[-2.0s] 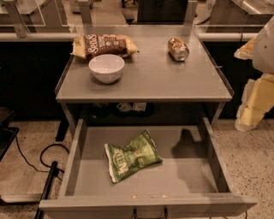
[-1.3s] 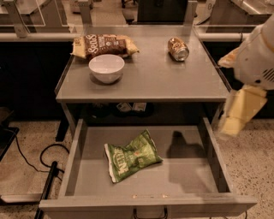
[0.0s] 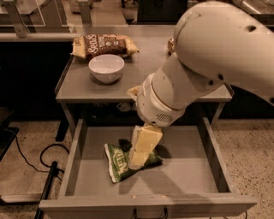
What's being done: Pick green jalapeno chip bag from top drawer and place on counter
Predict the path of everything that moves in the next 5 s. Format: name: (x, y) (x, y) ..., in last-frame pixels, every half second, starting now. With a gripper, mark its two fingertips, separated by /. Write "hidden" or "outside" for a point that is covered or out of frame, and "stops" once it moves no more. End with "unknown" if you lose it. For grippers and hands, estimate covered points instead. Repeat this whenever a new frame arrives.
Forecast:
robot gripper: (134, 167)/(129, 92) (135, 171)/(132, 101) (140, 175)/(139, 109) (143, 175)/(143, 114) (147, 176)/(147, 118) (147, 176)/(148, 121) (143, 173)/(144, 121) (135, 177)/(135, 127) (134, 181)/(134, 131) (136, 186)/(136, 140) (134, 185)/(135, 147)

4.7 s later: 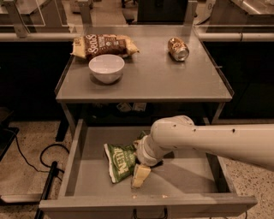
green jalapeno chip bag: (132, 158) (131, 162) (131, 165) (132, 166) (133, 165) (142, 157) (152, 148) (158, 143) (167, 130) (180, 115) (187, 106)
robot gripper: (136, 187)/(136, 143) (134, 184)/(134, 148) (133, 182)/(133, 152) (132, 179)/(133, 156) (133, 175)/(133, 158) (140, 166)/(141, 152) (148, 157)/(149, 145) (152, 151)/(154, 141) (160, 139)/(163, 128) (171, 123)/(174, 113) (178, 114)/(181, 104)

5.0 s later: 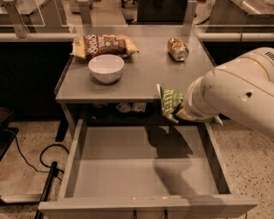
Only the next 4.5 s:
green jalapeno chip bag: (187, 106) (187, 91) (186, 75) (184, 64) (179, 62) (173, 62) (167, 66) (163, 68) stops
robot gripper: (178, 114)/(181, 104) (178, 99)/(181, 89) (177, 83)/(180, 73) (176, 72)/(179, 62) (171, 69)/(174, 59) (166, 68)/(169, 58) (160, 72)/(163, 62) (156, 74)/(160, 64) stops

